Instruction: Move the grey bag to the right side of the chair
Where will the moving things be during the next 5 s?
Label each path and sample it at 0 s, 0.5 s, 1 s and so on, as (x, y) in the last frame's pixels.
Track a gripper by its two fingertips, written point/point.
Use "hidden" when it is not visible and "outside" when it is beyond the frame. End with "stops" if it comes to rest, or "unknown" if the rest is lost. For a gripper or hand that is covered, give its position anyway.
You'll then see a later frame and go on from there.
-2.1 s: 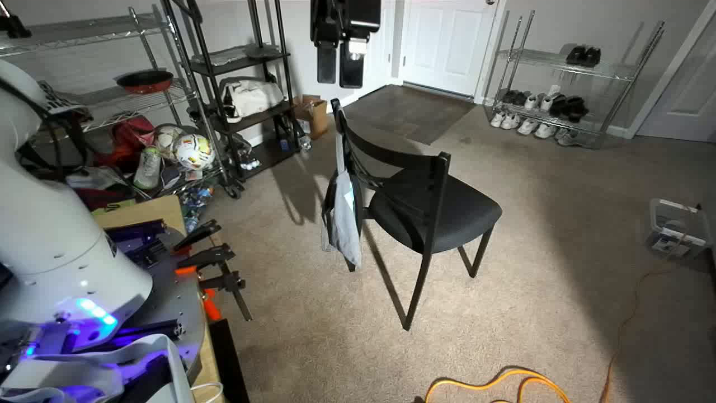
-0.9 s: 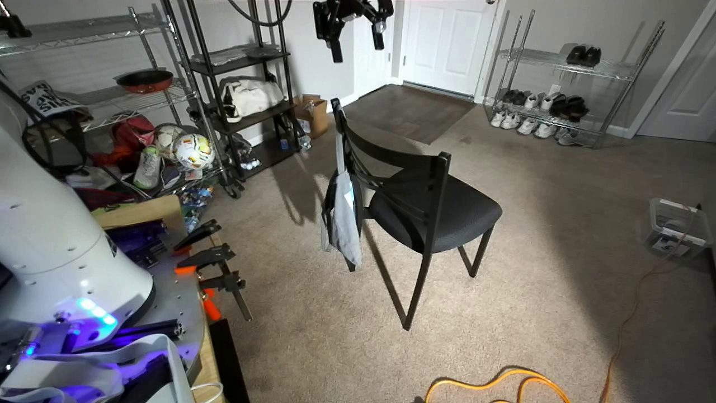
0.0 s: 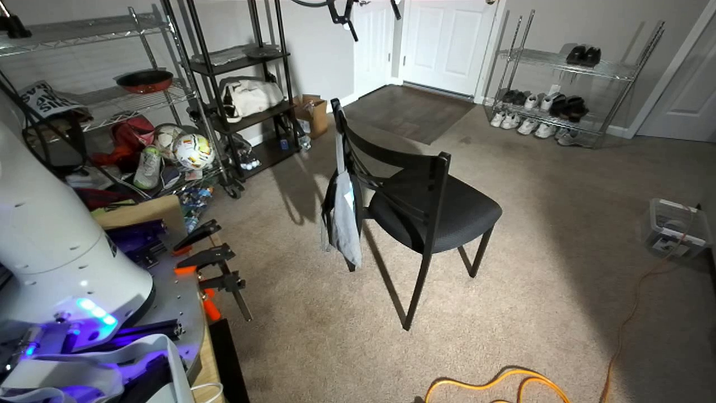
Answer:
gripper: (398, 19)/(360, 40) (398, 16)/(359, 38) (386, 31)/(351, 47) (357, 70)/(329, 78) (355, 96)/(329, 102) (345, 106)/(320, 110) (343, 107)/(320, 111) (351, 101)/(329, 108) (354, 105)/(332, 112) (350, 107)/(334, 112) (345, 110)/(338, 112)

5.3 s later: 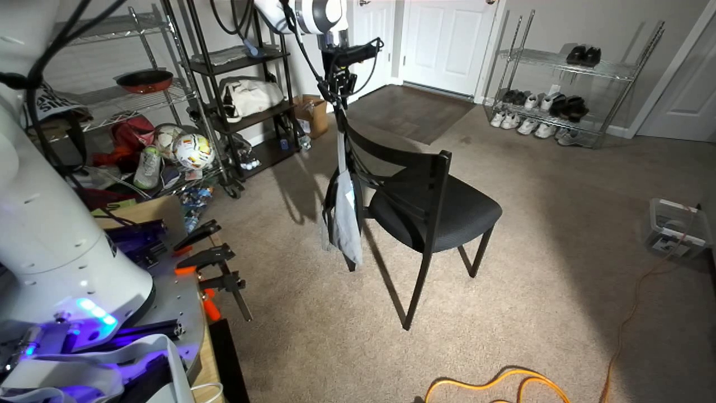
gripper: (345, 109)/(338, 112) (347, 105)/(338, 110) (352, 91)/(333, 102) (343, 99)/(319, 106) (345, 101)/(319, 106) (349, 105)/(324, 109) (351, 107)/(326, 111) (350, 107)/(326, 112) (350, 107)/(326, 111) (349, 107)/(329, 111) (344, 110)/(335, 111)

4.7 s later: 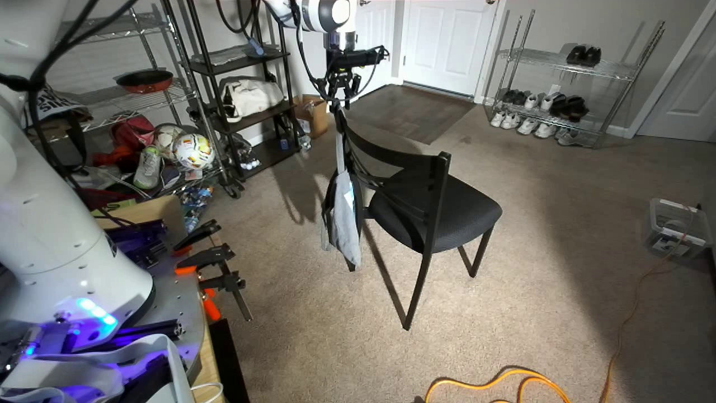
gripper: (347, 109)/(332, 112) (344, 109)/(335, 111) (345, 100)/(332, 103) (347, 94)/(322, 98) (349, 102)/(323, 104) (348, 107)/(322, 109) (347, 111)/(322, 113) (346, 109)/(322, 112) (348, 106)/(324, 110) (350, 106)/(329, 111) (347, 109)/(337, 111)

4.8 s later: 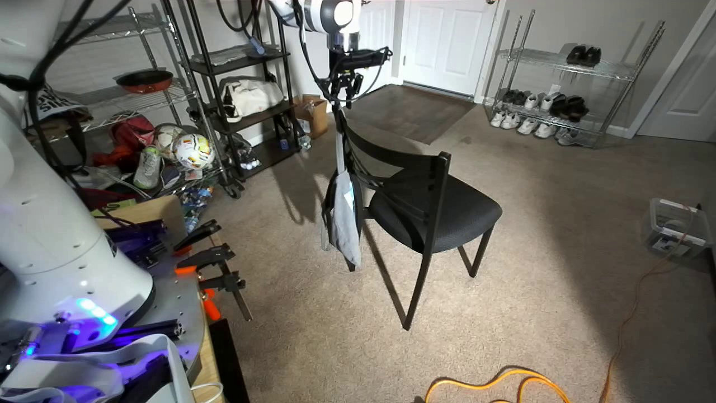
gripper: (348, 108)/(335, 111) (343, 109)/(337, 110) (339, 90)/(339, 91) (326, 42)/(323, 44) (341, 80)/(324, 84) (352, 106)/(325, 110) (354, 105)/(329, 110) (347, 107)/(331, 110) (342, 107)/(334, 108) (342, 100)/(331, 102) (340, 93)/(316, 95)

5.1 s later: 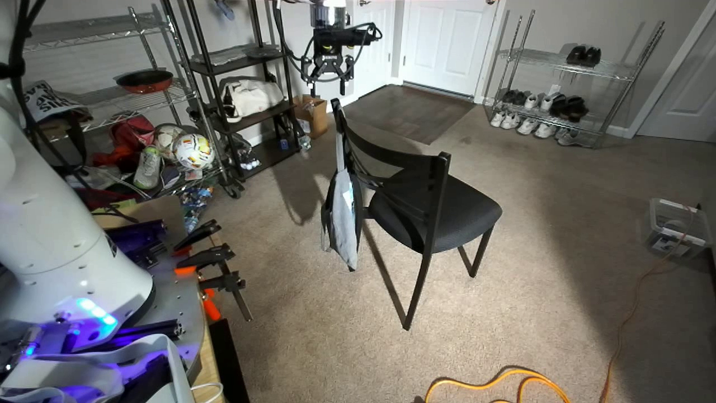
gripper: (341, 95)/(315, 97) (346, 105)/(318, 107) (353, 100)/(327, 105) (354, 104)/(330, 109) (347, 110)/(335, 113) (343, 111)/(338, 112) (342, 93)/(338, 95) (333, 59)/(329, 60) (341, 81)/(328, 84) (348, 101)/(323, 104) (351, 104)/(325, 107)

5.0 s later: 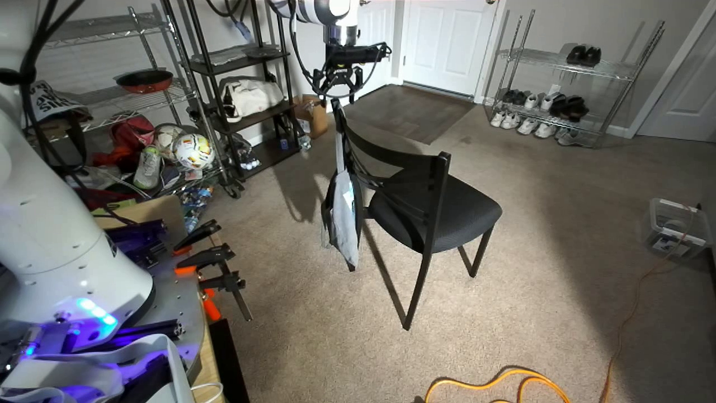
grey tote bag: (341, 207) (341, 207) (341, 207) (341, 206) (341, 199) (335, 189) (328, 178) (302, 182) (299, 203) (329, 200) (330, 195)
gripper: (351, 104)/(325, 107) (352, 105)/(327, 109) (348, 109)/(332, 112) (342, 107)/(338, 108) (341, 101)/(339, 101) (338, 57)/(337, 57) (321, 62)/(320, 63) (287, 65)/(286, 65) (290, 56)/(289, 56) (309, 57)/(307, 57) (332, 65)/(331, 65)

